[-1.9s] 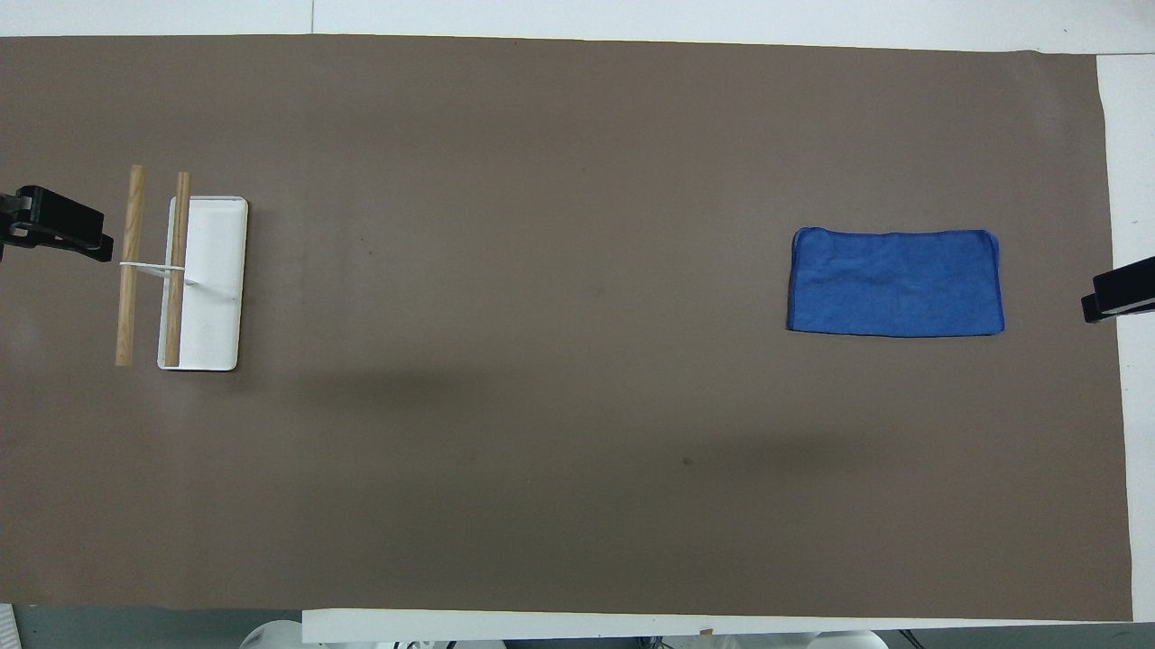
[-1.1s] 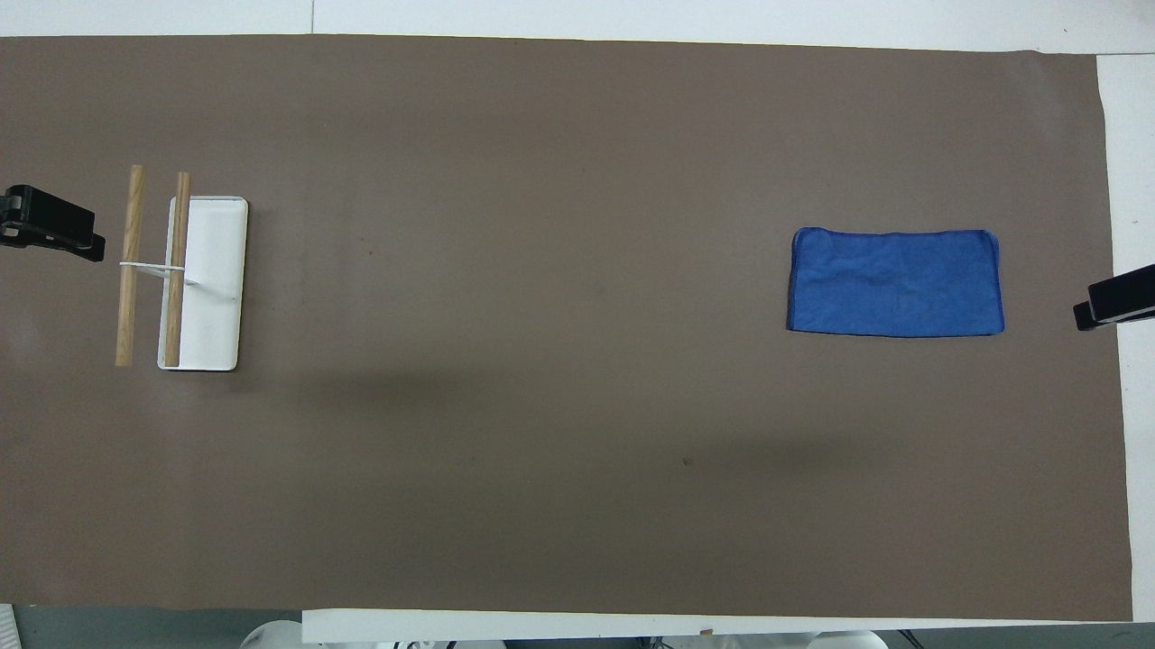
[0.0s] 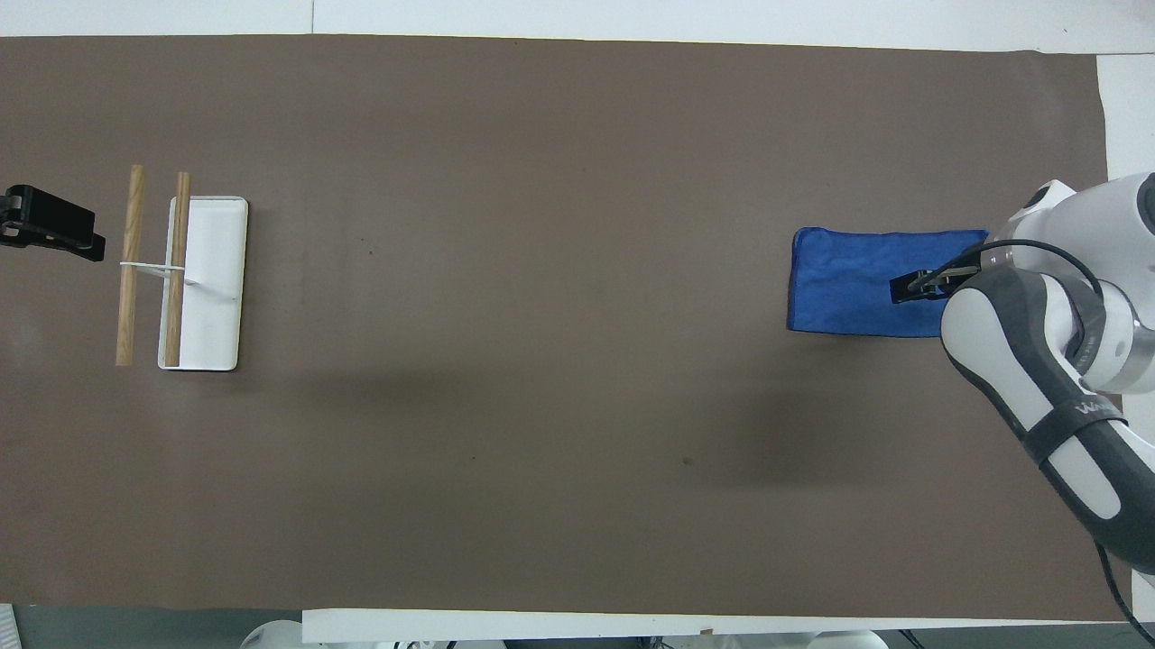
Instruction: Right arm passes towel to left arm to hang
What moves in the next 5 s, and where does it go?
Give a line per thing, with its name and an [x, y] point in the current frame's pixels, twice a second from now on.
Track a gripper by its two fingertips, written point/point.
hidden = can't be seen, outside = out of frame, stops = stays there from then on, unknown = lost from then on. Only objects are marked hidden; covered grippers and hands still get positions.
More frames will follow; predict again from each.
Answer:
blue towel: [895, 283] [895, 283] [895, 283] [895, 284] [889, 284] [817, 275] [686, 294] [595, 305] [520, 313] [501, 316] [491, 317]
robot's left gripper: [87, 248]/outside [87, 248]/outside [87, 248]/outside [87, 248]/outside [87, 248]/outside [78, 255]/outside [186, 245]/[92, 285] [191, 243]/[99, 284] [195, 242]/[103, 284] [247, 233]/[168, 288] [256, 213]/[185, 276]
robot's right gripper: [962, 284]/[900, 290] [948, 276]/[889, 278] [937, 279]/[881, 282] [917, 284]/[894, 286] [909, 286]/[904, 287] [850, 255]/[844, 255] [697, 266]/[692, 262] [612, 269]/[608, 263] [555, 279]/[552, 272] [533, 286]/[530, 279] [525, 286]/[523, 279]

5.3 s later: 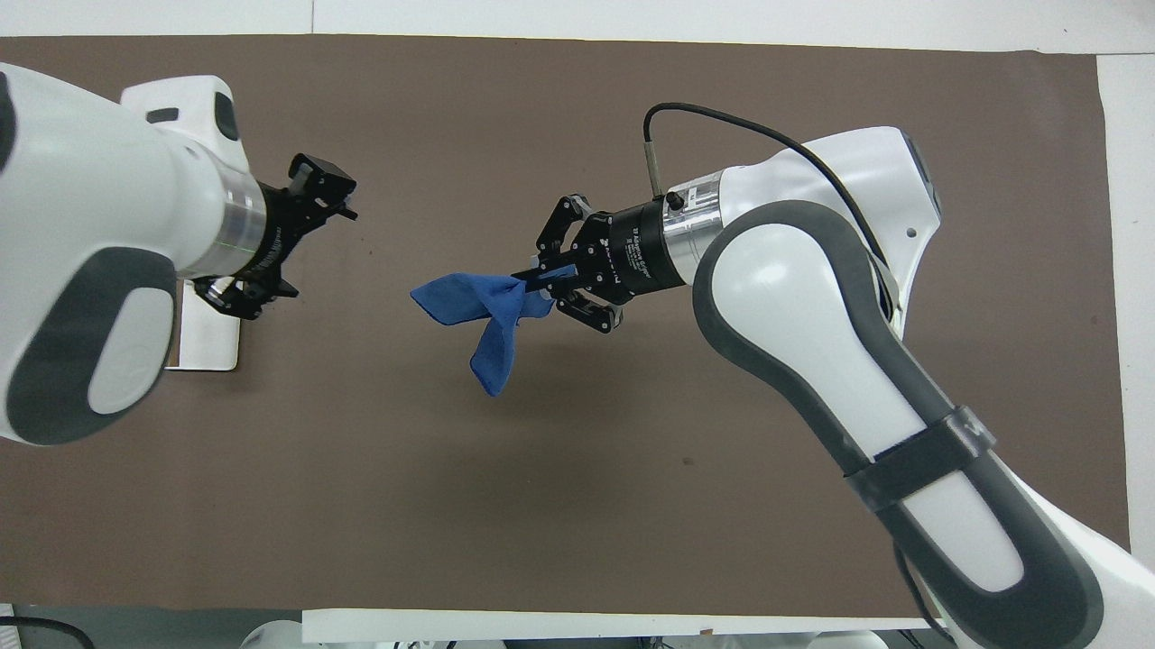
blue towel: [485, 317] [475, 321] [473, 323] [474, 323] [476, 323] [428, 315] [357, 259] [274, 221] [187, 215] [153, 223] [153, 237]
robot's left gripper: [340, 212]/[286, 283] [421, 248]/[384, 320] [415, 273]/[401, 301] [420, 282]/[407, 307] [418, 296]/[417, 298] [406, 285]/[405, 287] [289, 198]/[288, 199] [164, 176]/[164, 178] [46, 169]/[46, 170] [11, 220]/[10, 222] [3, 249]/[3, 252]
robot's right gripper: [521, 288]/[519, 281] [507, 294]/[504, 287] [508, 295]/[505, 288] [508, 295]/[505, 288] [508, 295]/[505, 288] [544, 314]/[522, 275] [794, 272]/[722, 242] [1075, 248]/[964, 251] outside/[1068, 297] outside/[1037, 310] outside/[1062, 301]

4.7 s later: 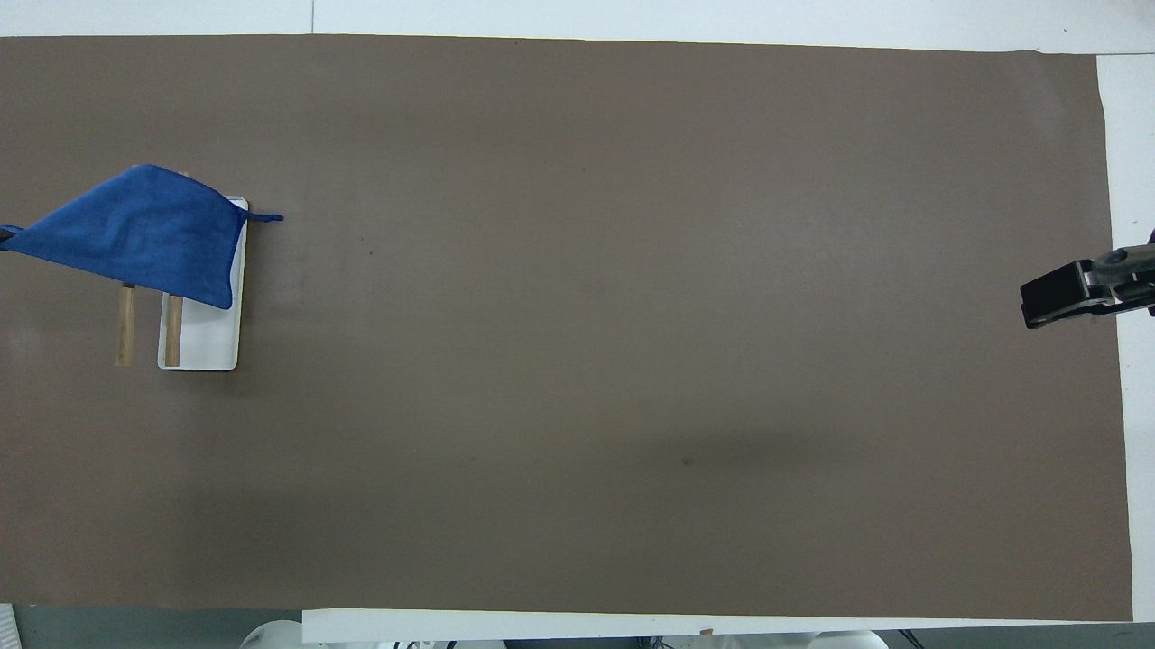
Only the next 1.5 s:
blue towel: [144, 233] [161, 240] [179, 238] [179, 238]
robot's right gripper: outside/[1039, 314] outside/[1079, 294] outside/[1061, 297] outside/[1063, 297]

